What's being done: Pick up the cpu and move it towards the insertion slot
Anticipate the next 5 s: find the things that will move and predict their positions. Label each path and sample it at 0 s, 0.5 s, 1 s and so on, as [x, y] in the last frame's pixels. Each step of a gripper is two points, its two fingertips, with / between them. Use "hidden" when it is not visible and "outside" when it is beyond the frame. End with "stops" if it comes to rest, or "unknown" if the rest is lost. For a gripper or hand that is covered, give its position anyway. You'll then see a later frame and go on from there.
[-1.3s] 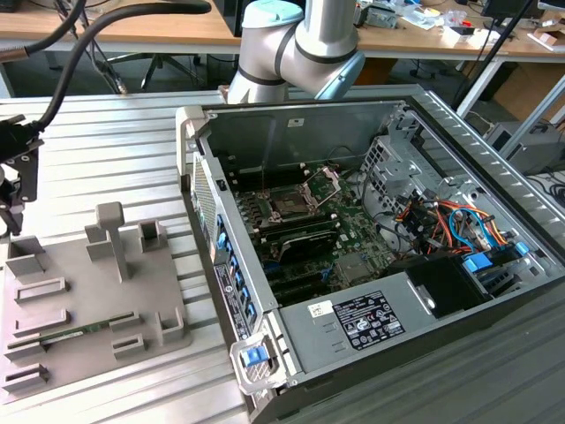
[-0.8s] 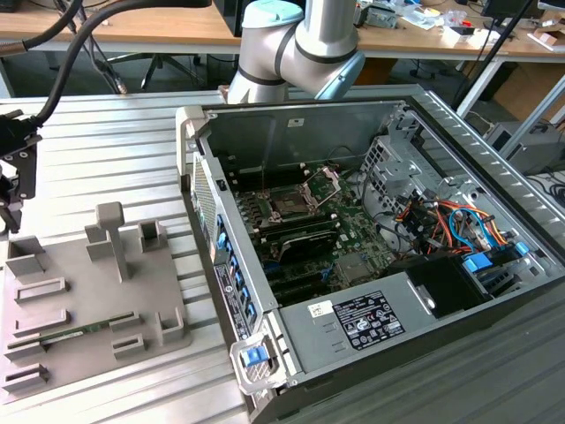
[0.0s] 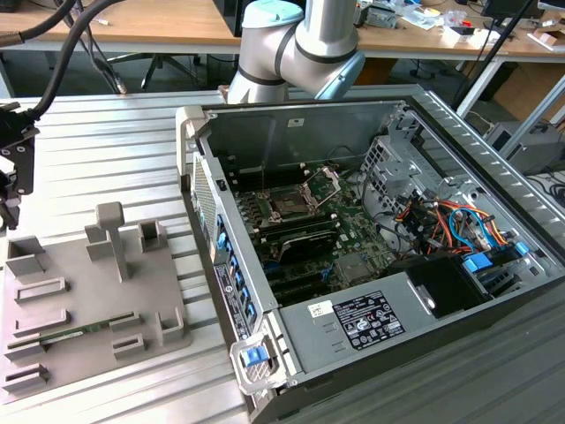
gripper: [33, 239]/outside [31, 236]/outside [29, 233]/outside [27, 230]/outside [26, 227]/outside [24, 224]/outside [23, 222]/outside [21, 219]/outside [19, 216]/outside [17, 213]/outside [16, 210]/outside

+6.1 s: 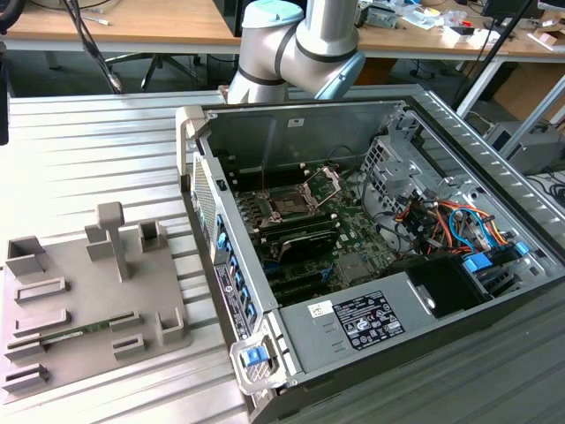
gripper: [13, 205]/outside [11, 202]/outside [9, 199]/outside [7, 195]/outside [5, 191]/outside [3, 189]/outside [1, 185]/outside outside outside [2, 181]/outside [6, 181]/outside

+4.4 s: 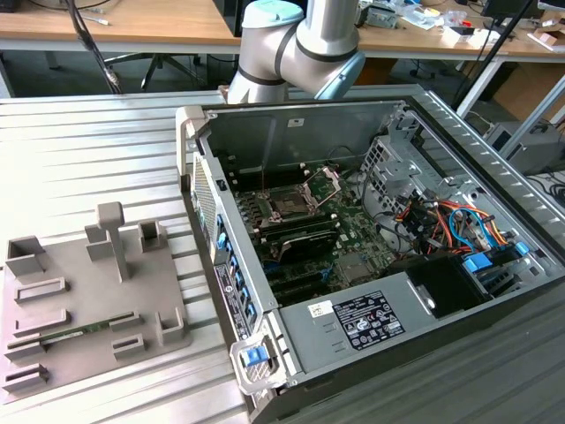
gripper: [1, 181]/outside [5, 181]/outside [11, 180]/outside [15, 179]/outside [18, 179]/outside [21, 179]/outside [23, 178]/outside [26, 178]/outside [31, 177]/outside [34, 177]/outside [37, 176]/outside

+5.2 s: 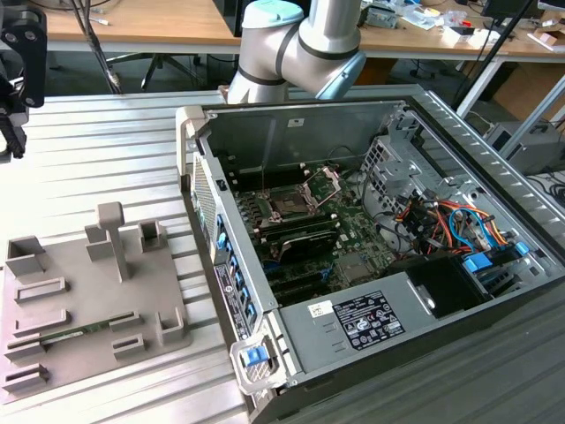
silver square CPU: [0, 144] [0, 144] [0, 143] [1, 143] [2, 143] [3, 142] [4, 142] [8, 142] [11, 141] [13, 141] [16, 141]
gripper: [39, 176]/outside [43, 175]/outside [46, 175]/outside [49, 174]/outside [53, 174]/outside [56, 173]/outside [58, 173]/outside [61, 173]/[2, 182] [64, 172]/[5, 181] [66, 172]/[8, 181] [69, 172]/[11, 180]

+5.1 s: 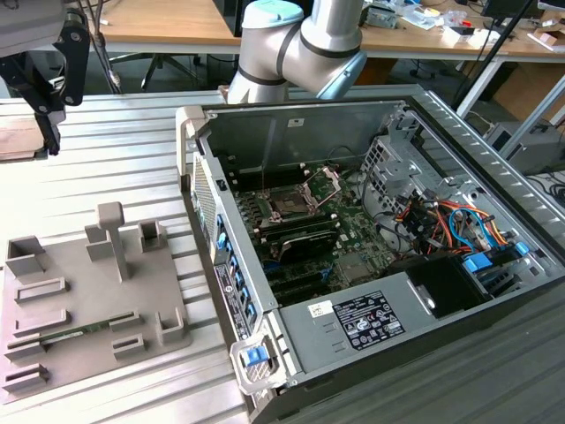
silver square CPU: [17, 141] [19, 141] [21, 140] [24, 140] [26, 140] [29, 140] [31, 140] [34, 140] [37, 140] [39, 140] [42, 139]
gripper: [69, 171]/[11, 180] [71, 171]/[13, 180] [74, 171]/[16, 180] [76, 171]/[18, 179] [77, 170]/[20, 179] [80, 170]/[23, 179] [83, 170]/[26, 178] [85, 169]/[29, 178] [88, 169]/[31, 177] stops

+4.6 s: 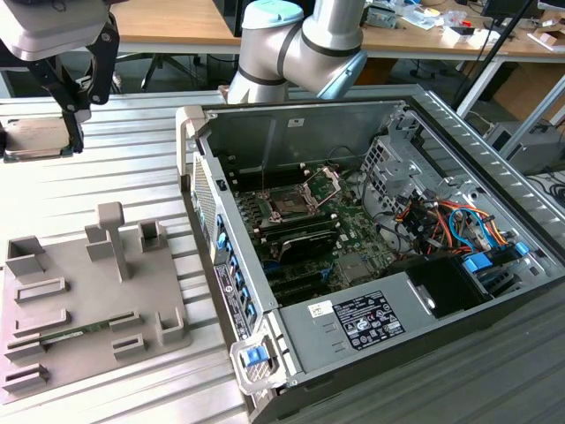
silver square CPU: [40, 140] [42, 139] [45, 139] [49, 139] [53, 139] [57, 138] [60, 138] [64, 138] [68, 138] [71, 137] [74, 137]
gripper: [90, 168]/[34, 177] [91, 168]/[36, 177] [94, 168]/[38, 176] [96, 168]/[41, 176] [99, 167]/[43, 176] [104, 166]/[50, 175] [106, 166]/[52, 174] [109, 166]/[55, 174] [112, 165]/[58, 174] [114, 165]/[61, 173] [117, 165]/[63, 173]

